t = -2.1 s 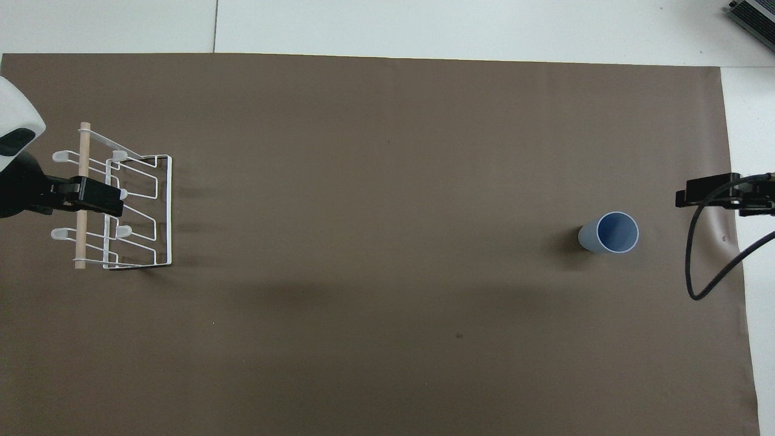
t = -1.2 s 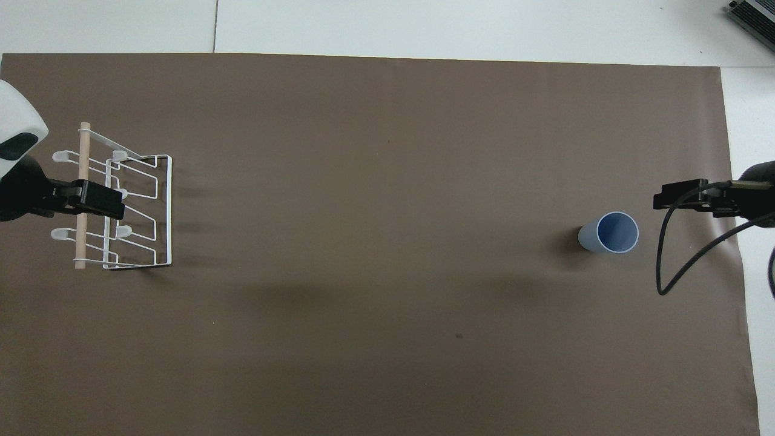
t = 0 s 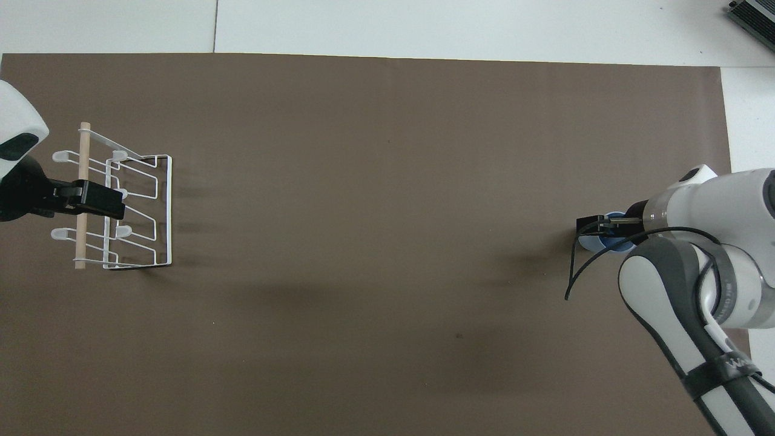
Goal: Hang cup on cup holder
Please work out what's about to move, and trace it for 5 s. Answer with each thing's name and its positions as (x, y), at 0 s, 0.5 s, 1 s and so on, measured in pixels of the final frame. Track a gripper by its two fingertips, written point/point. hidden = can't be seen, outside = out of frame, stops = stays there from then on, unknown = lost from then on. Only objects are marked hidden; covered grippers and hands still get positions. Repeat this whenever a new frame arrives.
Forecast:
blue plastic cup: (609, 233) (609, 233) (609, 233) (605, 240) (587, 235) (542, 216) (473, 202) (401, 204) (347, 217) (311, 234) (298, 241)
robot's left gripper: (119, 210)/(52, 208) (120, 210)/(54, 208) (120, 210)/(54, 208) (120, 210)/(53, 208) (120, 210)/(53, 208) (123, 218)/(57, 216) (148, 211)/(92, 238) (176, 180)/(151, 237) (233, 179)/(220, 237) (278, 184)/(266, 241) (283, 189)/(269, 245)
robot's right gripper: (622, 233)/(577, 230) (611, 243)/(568, 240) (600, 244)/(571, 243) (584, 243)/(581, 242) (579, 237)/(577, 237) (531, 212)/(529, 211) (469, 196)/(467, 196) (402, 197)/(401, 196) (346, 208)/(345, 207) (304, 233)/(303, 232) (296, 236)/(295, 235)

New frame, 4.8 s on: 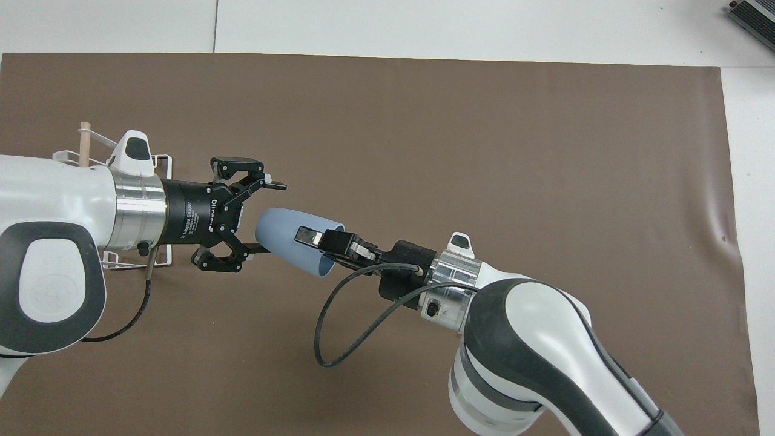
blue plastic cup: (299, 240) (297, 242) (299, 241) (298, 239) (291, 238) (272, 233) (210, 212) (161, 173) (128, 127) (106, 111) (104, 120)
robot's left gripper: (281, 186)/(268, 243) (286, 196)/(271, 253) (288, 200)/(272, 254) (288, 206)/(276, 247) (292, 211)/(279, 252) (261, 198)/(248, 238) (201, 178)/(181, 215) (152, 138)/(123, 169) (119, 90)/(83, 116) (97, 76)/(59, 97) (95, 85)/(56, 104)
robot's right gripper: (299, 235)/(297, 234) (296, 236)/(294, 235) (299, 234)/(298, 233) (299, 234)/(298, 233) (315, 230)/(298, 214) (329, 225)/(300, 211) (375, 186)/(328, 199) (438, 148)/(393, 181) (538, 154)/(496, 182) (625, 170)/(571, 183) (670, 187)/(614, 189)

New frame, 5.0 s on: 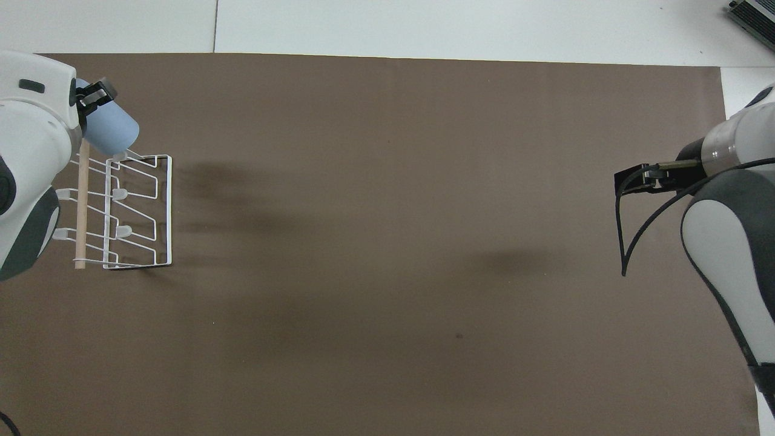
blue plastic cup: (104, 121) (108, 131) (111, 141) (126, 156) (140, 167) stops
robot's left gripper: (95, 87)/(57, 106) (104, 100)/(66, 117) (101, 110)/(63, 127) (109, 113)/(57, 136) (119, 122)/(68, 146) (143, 129)/(93, 158) (98, 162)/(37, 185) (99, 204)/(33, 209) (119, 210)/(53, 205) (131, 201)/(68, 198) (120, 206)/(54, 201)

